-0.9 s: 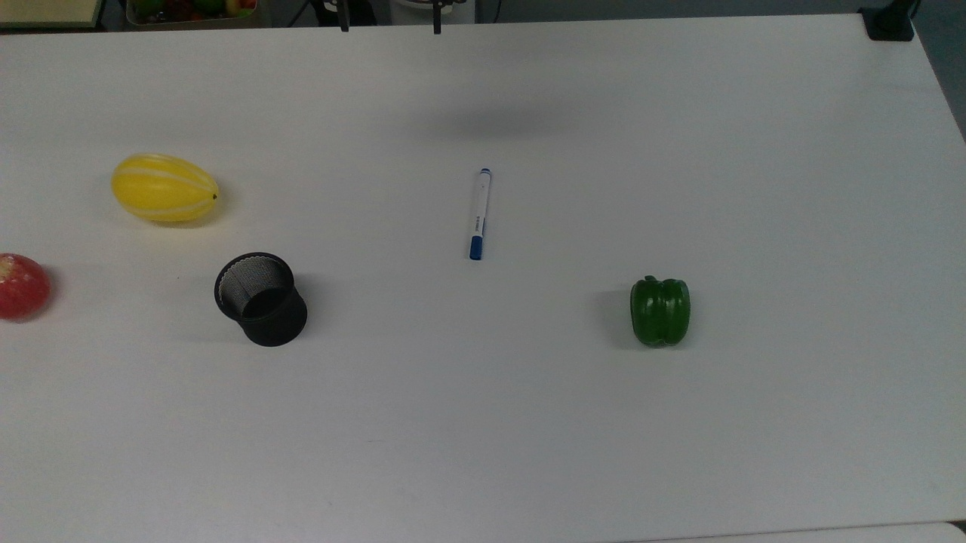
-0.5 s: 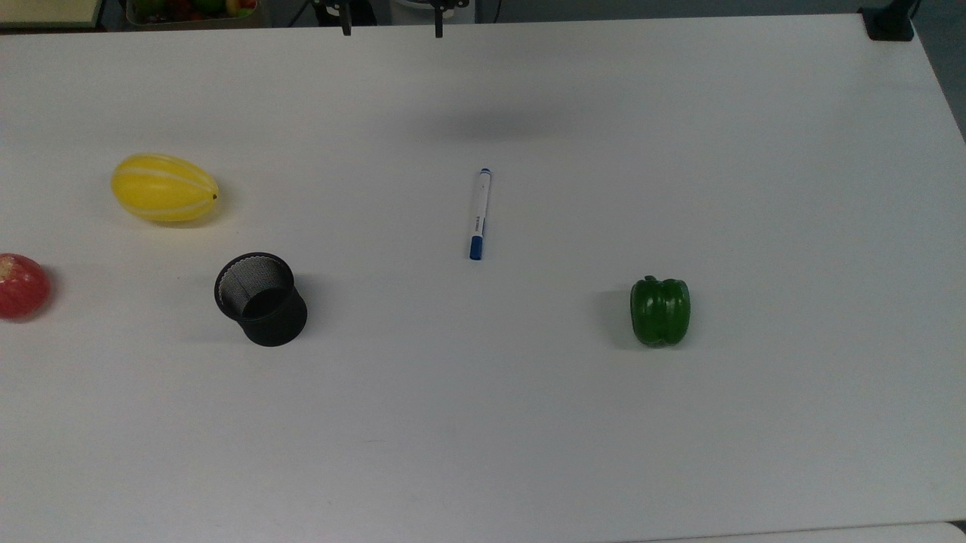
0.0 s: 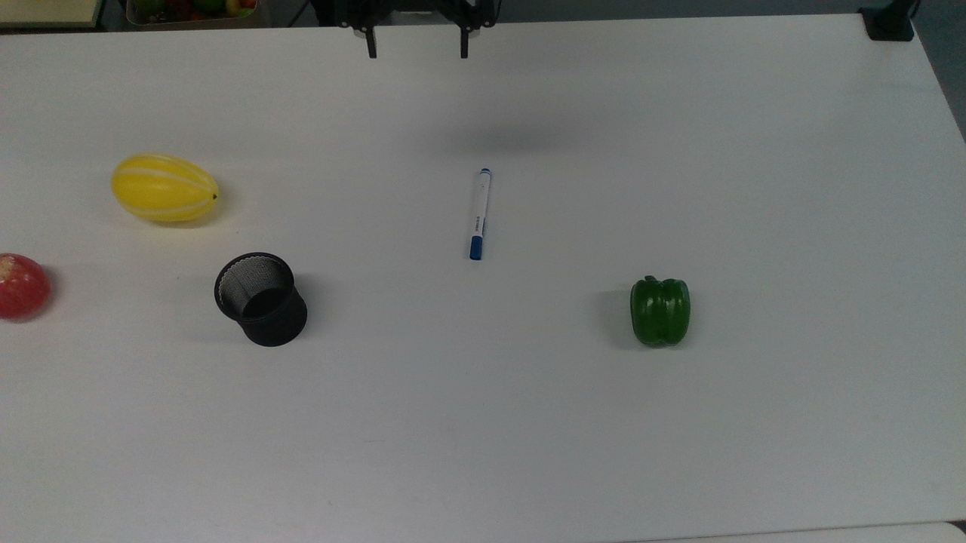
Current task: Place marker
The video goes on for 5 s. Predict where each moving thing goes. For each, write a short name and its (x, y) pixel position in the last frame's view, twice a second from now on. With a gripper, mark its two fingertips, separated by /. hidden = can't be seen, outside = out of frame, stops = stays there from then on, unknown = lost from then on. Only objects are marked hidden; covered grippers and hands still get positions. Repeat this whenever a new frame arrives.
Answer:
white marker with blue cap: (480, 214) (480, 214) (480, 214) (480, 214) (480, 214) (480, 214) (477, 213) (475, 213) (475, 204) (473, 147) (425, 123)
gripper: (375, 51)/(457, 50) (401, 84)/(481, 83) (418, 146)/(491, 145) (422, 197)/(488, 199) (433, 221)/(495, 224) (447, 232)/(492, 233) (462, 234)/(482, 235) (467, 234)/(479, 235) (467, 230)/(479, 231) (463, 168)/(476, 169) (437, 133)/(451, 135)

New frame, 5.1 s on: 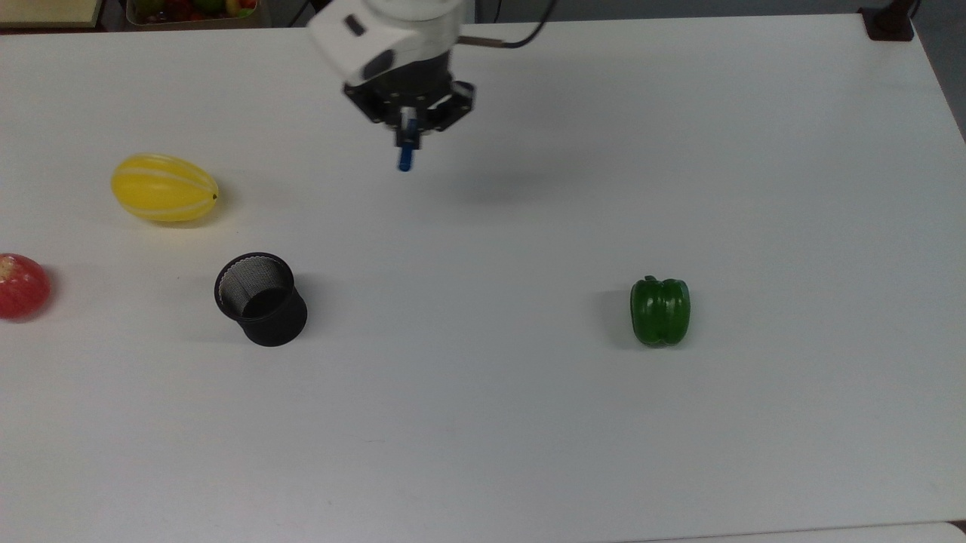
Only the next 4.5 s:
white marker with blue cap: (414, 118) (293, 122) (242, 176) (208, 244) (220, 283) (238, 300) (252, 306) stops
gripper: (406, 139)/(420, 140) (272, 145)/(286, 147) (219, 196)/(235, 199) (182, 261)/(199, 264) (195, 289)/(211, 292) (217, 316)/(231, 318) (221, 316)/(238, 319) (198, 304)/(268, 316) (202, 302)/(283, 314) (280, 258)/(364, 263)

